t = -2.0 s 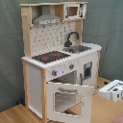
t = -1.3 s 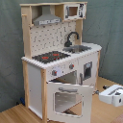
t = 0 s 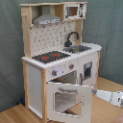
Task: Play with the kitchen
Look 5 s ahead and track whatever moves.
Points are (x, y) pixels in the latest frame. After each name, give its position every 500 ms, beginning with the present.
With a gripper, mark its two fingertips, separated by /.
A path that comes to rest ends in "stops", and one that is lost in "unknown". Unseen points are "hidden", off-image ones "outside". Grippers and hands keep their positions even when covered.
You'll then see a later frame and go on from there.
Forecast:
white toy oven door with window: (69, 103) (69, 103) (69, 103) (69, 103) (69, 103) (69, 103) (69, 103) (69, 103) (69, 103) (69, 101) (68, 100)
gripper: (93, 91)/(98, 92) (92, 90)/(97, 93) (92, 89)/(96, 94) (92, 89)/(95, 96) (92, 90)/(94, 99) (93, 92)/(94, 101) (93, 94)/(94, 105) (91, 95)/(92, 106) (91, 91)/(92, 101) (89, 85)/(90, 95) (85, 84)/(86, 94)

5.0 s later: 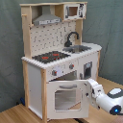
white toy oven door with window: (68, 100) (67, 99) (66, 97) (64, 96) (62, 95) stops
gripper: (85, 84)/(86, 94) (81, 83)/(82, 92) (77, 81)/(78, 90) (73, 79)/(74, 89) (69, 78)/(70, 87) (70, 76)/(71, 85) (72, 72)/(72, 83) (75, 72)/(76, 82) (77, 73)/(79, 82) (78, 73)/(82, 82) (78, 73)/(83, 80)

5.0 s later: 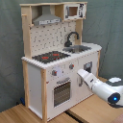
gripper: (78, 73)/(83, 80) (78, 72)/(85, 78) (79, 73)/(87, 77) (80, 74)/(88, 76) (82, 76)/(91, 76) (84, 78)/(93, 77) (85, 81)/(94, 77) (82, 81)/(91, 76) (76, 80)/(85, 75) (70, 80)/(79, 75) (64, 77)/(73, 72)

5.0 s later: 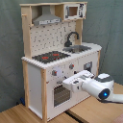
gripper: (64, 77)/(73, 72) (60, 77)/(68, 72) (56, 75)/(64, 71) (51, 75)/(59, 70) (50, 75)/(57, 71) (54, 73)/(54, 73) stops

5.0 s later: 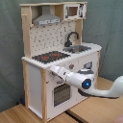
gripper: (54, 73)/(54, 73) (54, 73)/(54, 73) (51, 69)/(56, 77) (52, 72)/(57, 79) (57, 74)/(62, 81) (62, 75)/(67, 82) (66, 74)/(71, 81) (66, 74)/(73, 79) (69, 76)/(76, 79) (73, 79)/(81, 81) (79, 81)/(87, 83)

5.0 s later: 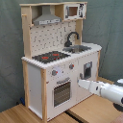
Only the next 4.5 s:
gripper: (79, 81)/(87, 83) (83, 79)/(91, 81) (85, 74)/(94, 75) (88, 70)/(97, 70) (88, 68)/(97, 67) (89, 63)/(98, 62) (89, 58)/(98, 56) (90, 51)/(99, 49) (90, 44)/(98, 42) (87, 39)/(96, 37)

